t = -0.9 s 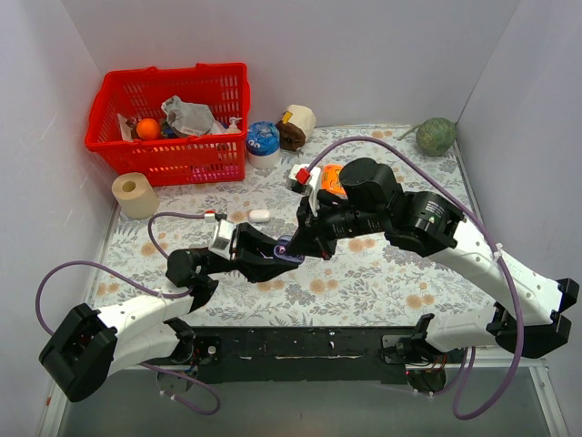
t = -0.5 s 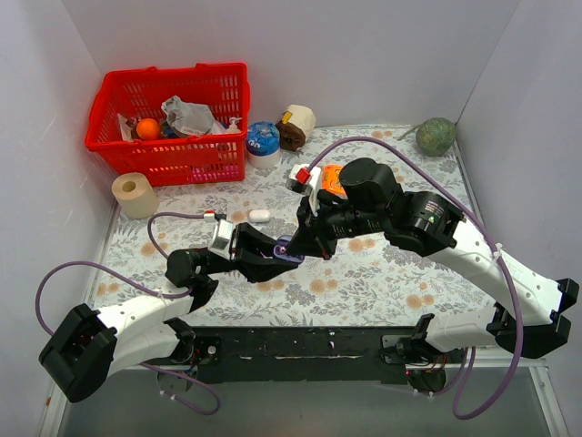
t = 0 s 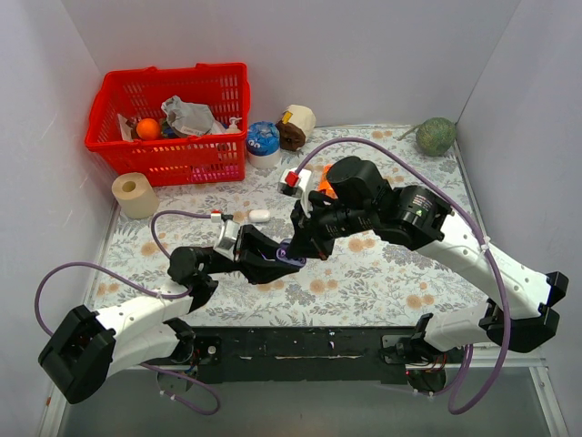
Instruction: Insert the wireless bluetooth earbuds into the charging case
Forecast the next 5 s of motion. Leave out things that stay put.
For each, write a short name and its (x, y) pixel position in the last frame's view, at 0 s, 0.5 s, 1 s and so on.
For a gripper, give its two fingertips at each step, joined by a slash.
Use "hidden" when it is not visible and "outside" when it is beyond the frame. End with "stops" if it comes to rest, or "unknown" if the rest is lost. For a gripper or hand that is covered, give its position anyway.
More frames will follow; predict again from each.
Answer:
purple charging case: (291, 253) (290, 253) (291, 252) (289, 240) (290, 241) (292, 241) (290, 244) (292, 247) (305, 242) (311, 232) (308, 234)
purple earbud: (284, 253) (283, 252) (285, 252) (283, 241) (284, 242) (285, 243) (283, 247) hidden hidden hidden hidden
robot's left gripper: (300, 255)/(299, 267) (299, 255)/(298, 267) (299, 253)/(298, 265) (298, 242)/(298, 253) (299, 244)/(299, 255) (299, 245)/(300, 255) (298, 247)/(298, 258) (300, 244)/(300, 255) (316, 234)/(322, 236) (313, 236)/(320, 235) (300, 239)/(315, 237)
robot's right gripper: (286, 254)/(286, 254) (286, 256)/(289, 249) (286, 237)/(286, 237) (293, 235)/(293, 235) (289, 236)/(289, 236) (291, 228)/(291, 228) (302, 219)/(302, 219) (295, 231)/(295, 231) (342, 244)/(342, 244) stops

